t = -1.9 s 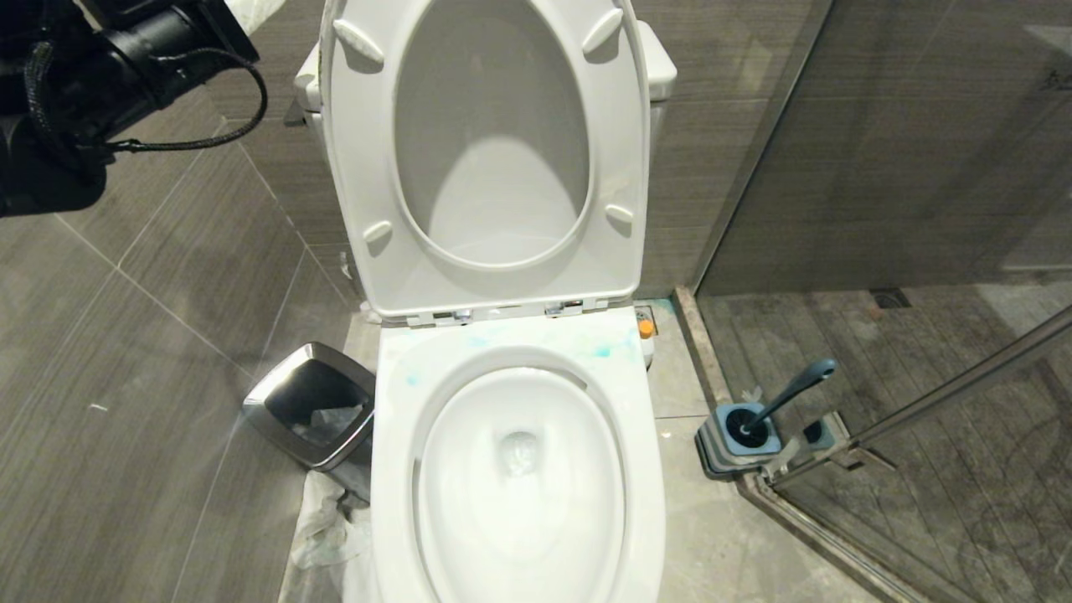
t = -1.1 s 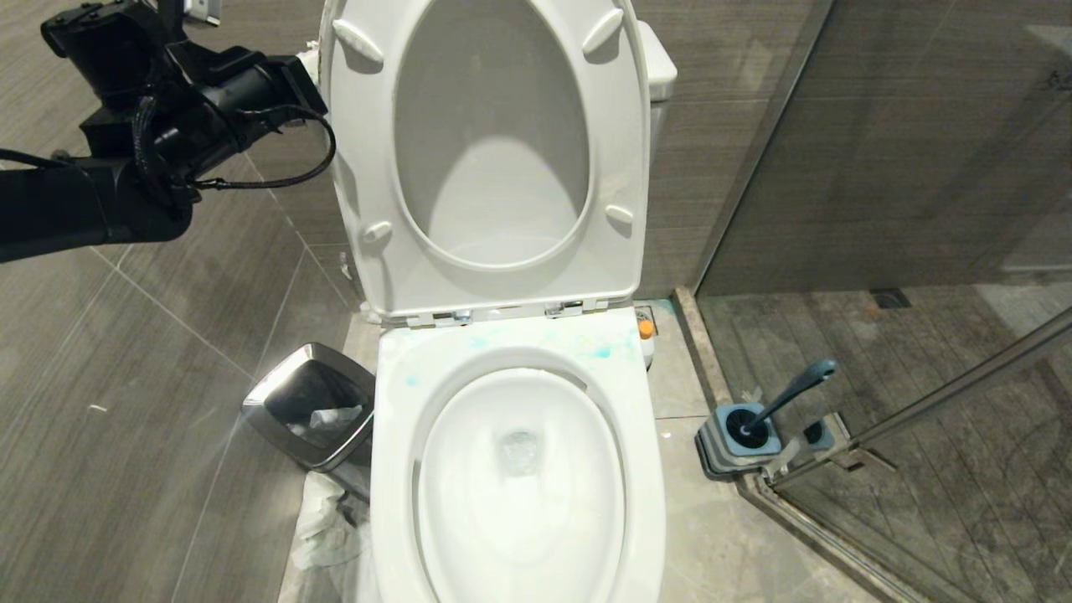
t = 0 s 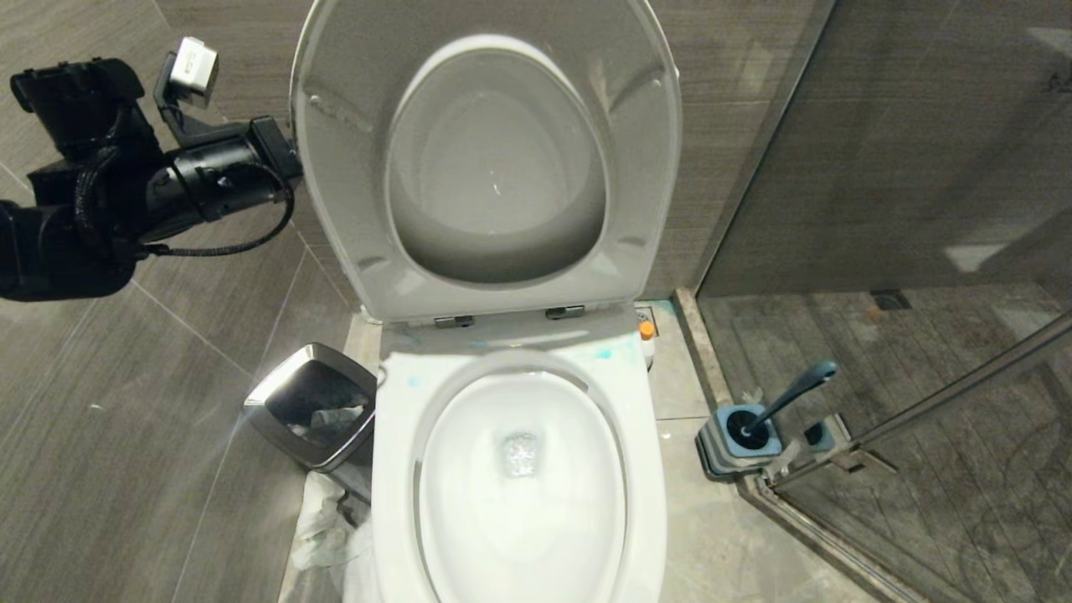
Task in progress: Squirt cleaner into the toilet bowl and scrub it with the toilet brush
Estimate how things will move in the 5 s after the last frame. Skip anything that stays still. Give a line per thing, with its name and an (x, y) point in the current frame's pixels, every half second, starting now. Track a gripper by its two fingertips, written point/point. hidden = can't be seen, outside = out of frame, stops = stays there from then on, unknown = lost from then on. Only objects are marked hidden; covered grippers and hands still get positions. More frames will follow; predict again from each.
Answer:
white toilet lid: (487, 146) (499, 280) (504, 347) (506, 371) (508, 388) (513, 386) (514, 391) (516, 400) (520, 439) (521, 471) (523, 477)
white toilet seat ring: (487, 152) (501, 315) (506, 419) (507, 444) (508, 462) (514, 446) (518, 450) (519, 456) (520, 466) (521, 481) hidden
robot's left gripper: (374, 147)/(375, 147) (323, 234)/(323, 233) (269, 396)/(270, 395) (237, 350)/(238, 350) (217, 381)/(218, 381) (215, 342)/(218, 342) (238, 298)/(241, 298) (350, 317)/(352, 317) (402, 394)/(404, 394) (412, 426)/(414, 426) (417, 439)/(419, 439)

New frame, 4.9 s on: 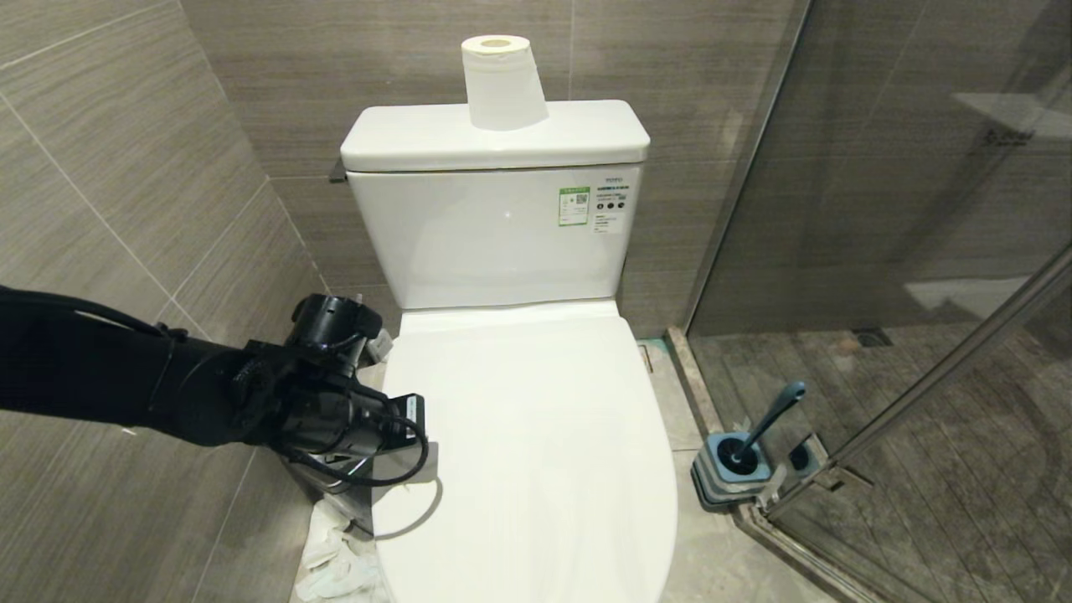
robot's left gripper: (417, 438)/(418, 438) (415, 441)/(416, 441) (412, 455)/(414, 455) (408, 436)/(410, 436) (368, 355)/(370, 355) (265, 312)/(267, 312) outside outside outside outside outside

